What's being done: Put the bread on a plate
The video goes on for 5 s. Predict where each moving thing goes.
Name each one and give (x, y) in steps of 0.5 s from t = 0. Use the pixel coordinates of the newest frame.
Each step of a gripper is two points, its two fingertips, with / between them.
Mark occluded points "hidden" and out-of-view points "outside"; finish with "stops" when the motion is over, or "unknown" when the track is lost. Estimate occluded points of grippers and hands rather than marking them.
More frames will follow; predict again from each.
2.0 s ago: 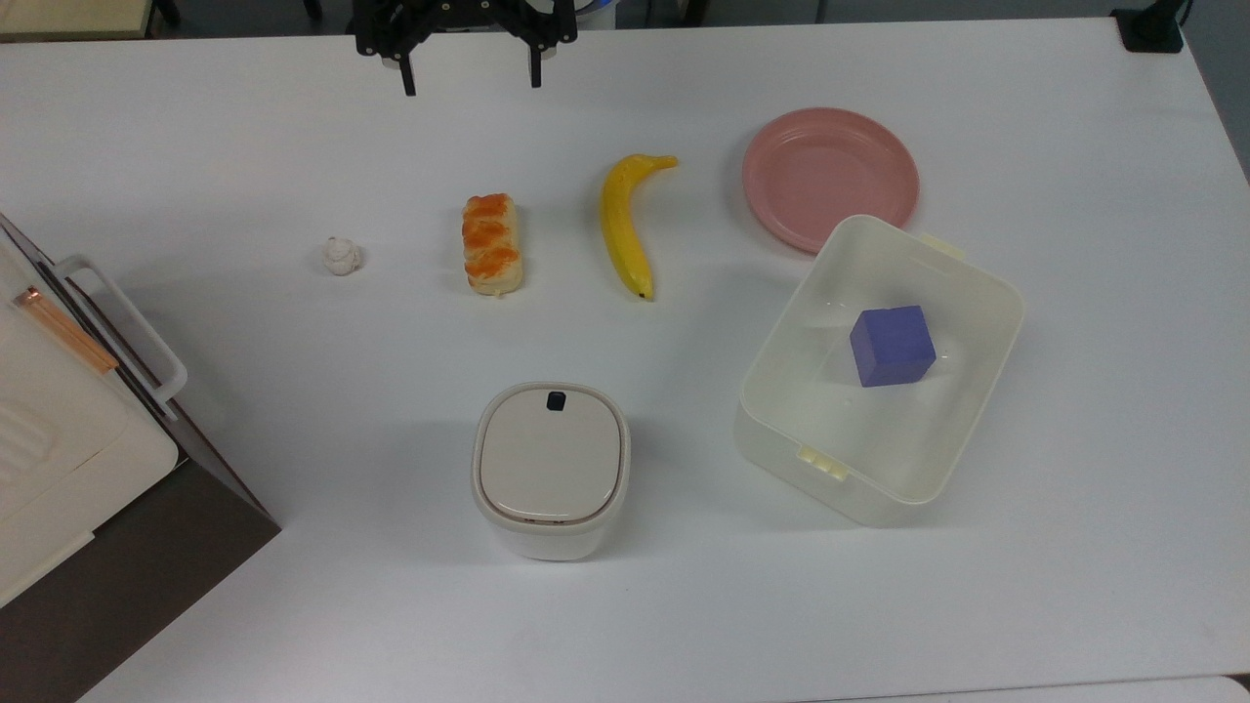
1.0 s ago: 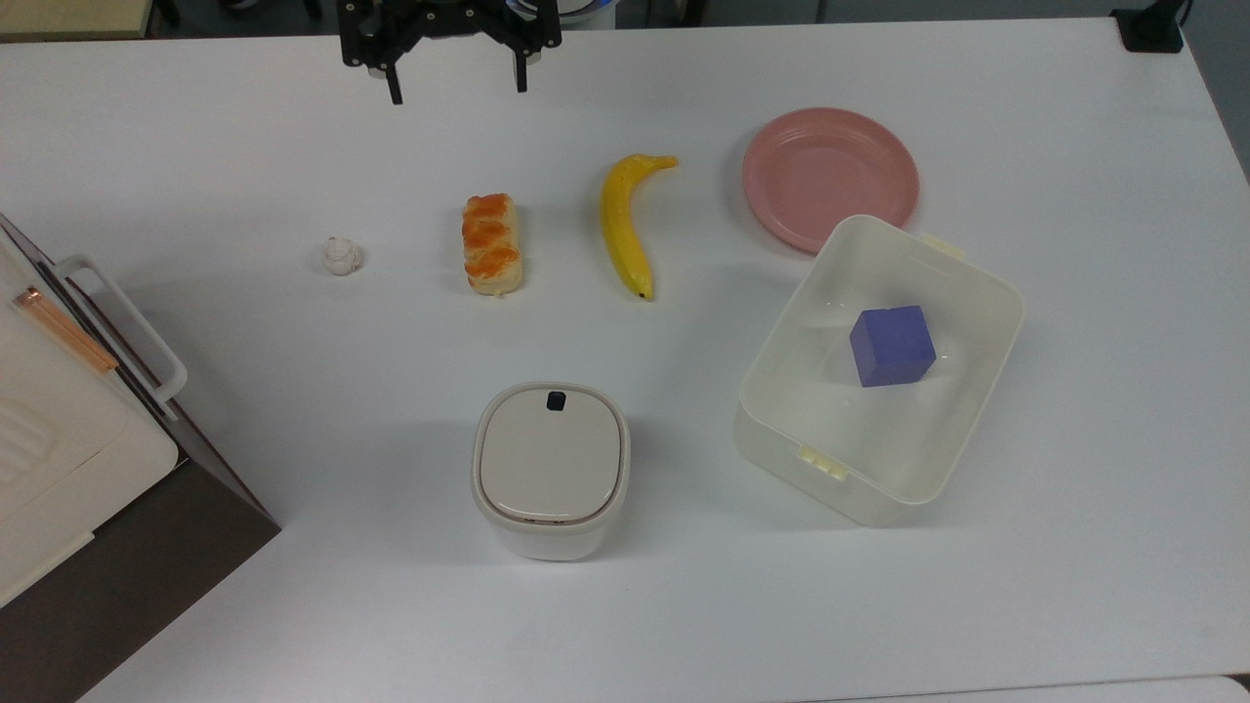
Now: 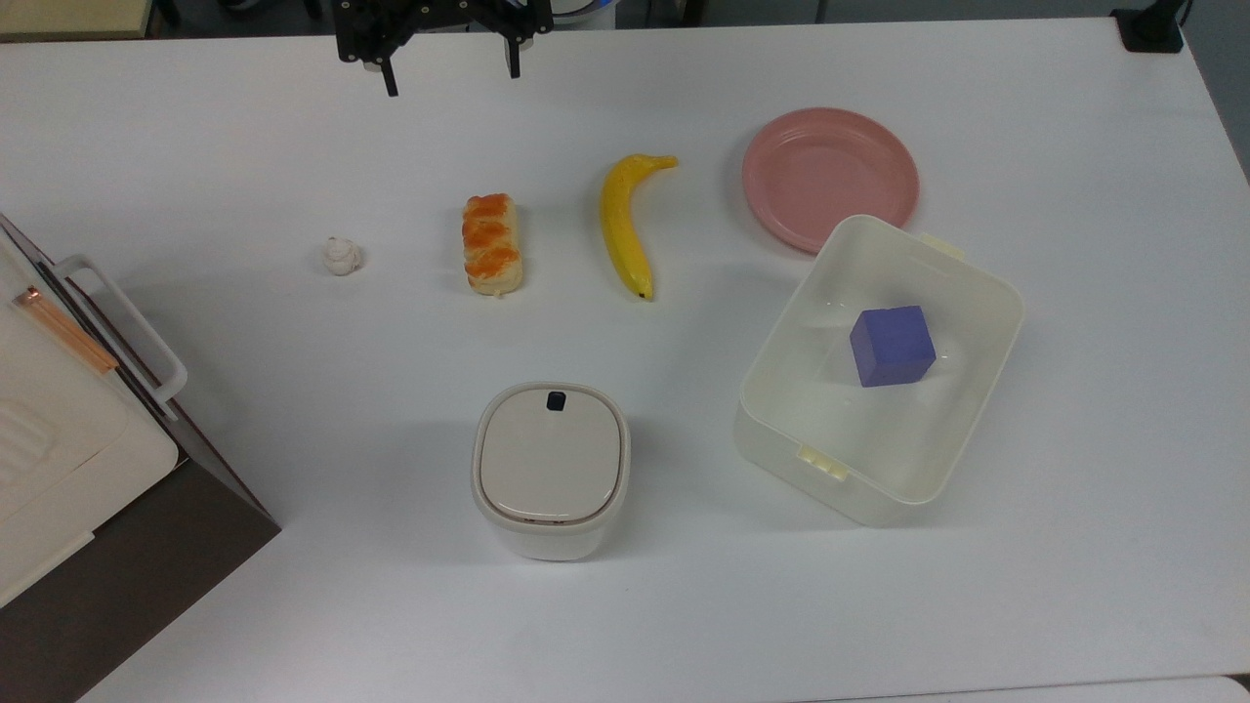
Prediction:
gripper: (398, 84)/(508, 68) (401, 84)/(512, 70) (409, 89)/(519, 73) (420, 98)/(525, 84) (419, 126)/(516, 114) (430, 159)/(519, 148) (432, 205)/(515, 195) (442, 230)/(521, 220) (450, 248)/(519, 239) (462, 249)/(506, 243) (463, 245)/(502, 240)

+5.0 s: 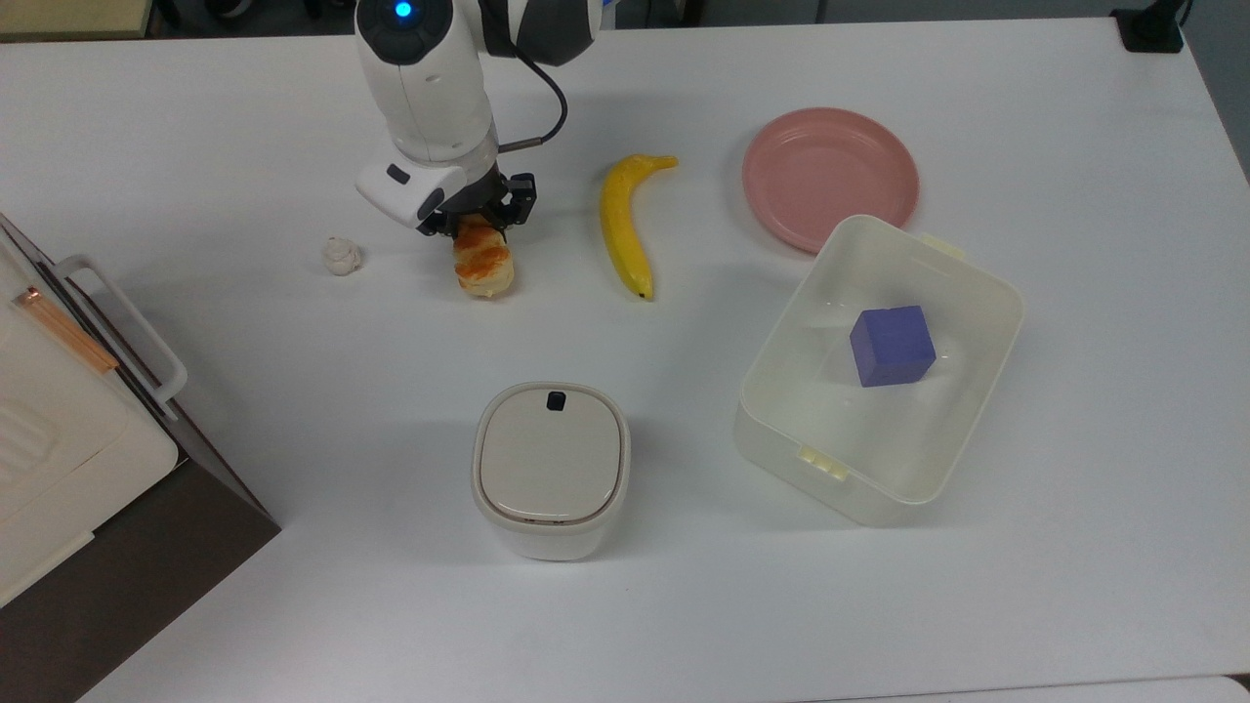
toasted bread roll: (481, 246) (540, 224) (630, 198) (747, 167) (805, 146) (818, 147) (804, 166) stops
gripper: (464, 246)/(501, 241) (513, 231)/(553, 222) (604, 202)/(644, 188) (720, 170)/(755, 150) (778, 154)/(809, 131) (787, 156)/(827, 125) (782, 157)/(843, 113) (711, 143)/(790, 104) (565, 142)/(660, 117) (474, 117)/(578, 113) (409, 90)/(518, 95)

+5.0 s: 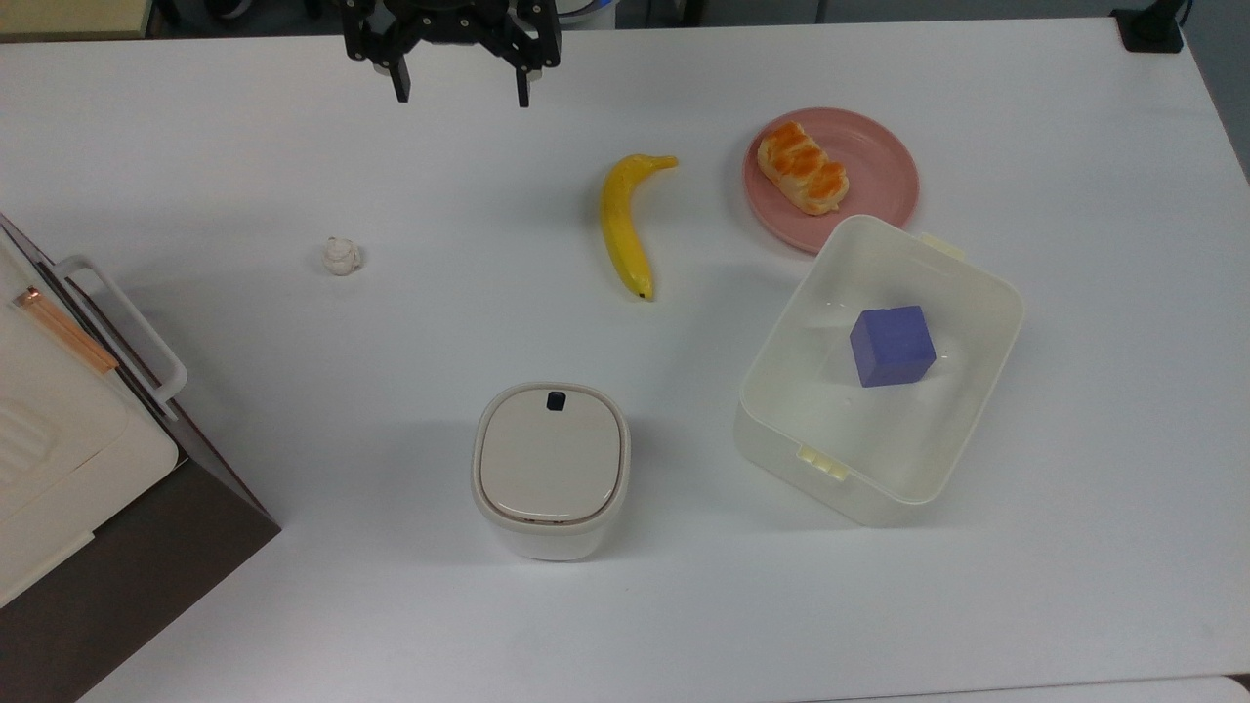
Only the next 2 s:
gripper: (411, 93)/(520, 97) (385, 77)/(495, 90) (378, 71)/(488, 86) (387, 74)/(499, 85) (396, 82)/(508, 88)

